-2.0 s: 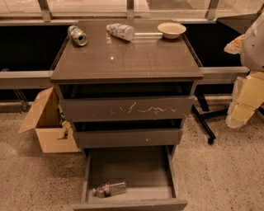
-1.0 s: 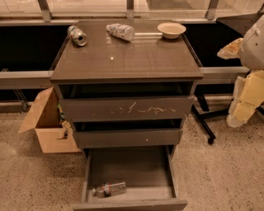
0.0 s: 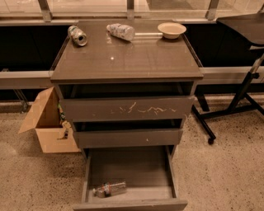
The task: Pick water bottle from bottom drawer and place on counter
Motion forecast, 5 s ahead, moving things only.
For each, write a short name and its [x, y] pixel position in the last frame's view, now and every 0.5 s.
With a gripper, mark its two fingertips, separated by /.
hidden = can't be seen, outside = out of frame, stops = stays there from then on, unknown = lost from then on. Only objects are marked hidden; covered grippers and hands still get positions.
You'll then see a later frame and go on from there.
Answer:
robot gripper: outside outside outside outside outside [191, 107]/[217, 164] [170, 118]/[186, 166] [162, 122]/[175, 169] [153, 128]/[166, 173] [144, 136]/[158, 179] [136, 143]/[148, 185]

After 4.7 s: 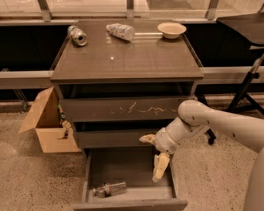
robot gripper: [140, 139]/[155, 181] [133, 145]/[144, 187] [130, 149]/[139, 189] [126, 151]/[135, 190] [122, 154]/[129, 192] [119, 156]/[126, 193] [117, 157]/[123, 194] [114, 158]/[120, 194] [113, 160]/[118, 195] [110, 163]/[115, 196] [108, 166]/[113, 197]

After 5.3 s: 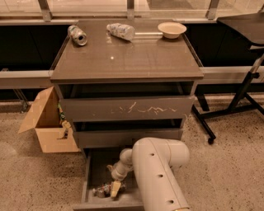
clear water bottle with red-edged label: [110, 189] [110, 189] [111, 188] [111, 183] [110, 180] [109, 179] [111, 178] [115, 174] [121, 169] [127, 165] [132, 161]
robot gripper: [107, 167]/[113, 198] [106, 175]/[111, 198] [108, 180]/[111, 195] [108, 176]/[111, 191] [107, 173]/[109, 188] [106, 172]/[108, 188] [107, 171]/[111, 188] [110, 167]/[115, 184] [116, 161]/[121, 180] [121, 155]/[127, 175] [125, 150]/[133, 172]

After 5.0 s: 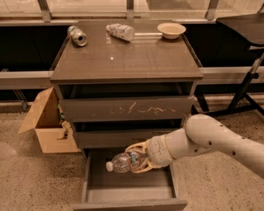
clear water bottle with red-edged label: [132, 161] [144, 150] [160, 131] [168, 111] [167, 105] [174, 87] [180, 70] [174, 64] [169, 57] [163, 51] [160, 49]
robot gripper: [125, 150]/[133, 172] [136, 139]/[144, 162] [152, 119]/[160, 144] [160, 99]/[169, 124] [159, 93]/[168, 118] [166, 77]/[174, 100] [172, 59]/[180, 83] [168, 53]/[175, 77] [163, 47]/[171, 70] [158, 41]/[164, 63] [156, 38]/[160, 59]

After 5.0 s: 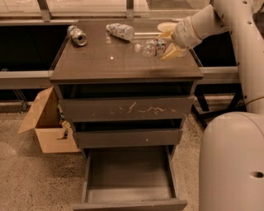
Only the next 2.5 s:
clear water bottle with red-edged label: [160, 49] [161, 52] [162, 54] [163, 50] [164, 46] [164, 44]
robot gripper: [156, 38]/[160, 59] [157, 41]/[160, 61] [158, 44]/[159, 63] [161, 35]/[163, 65] [165, 25]/[166, 66] [167, 19]/[169, 67]

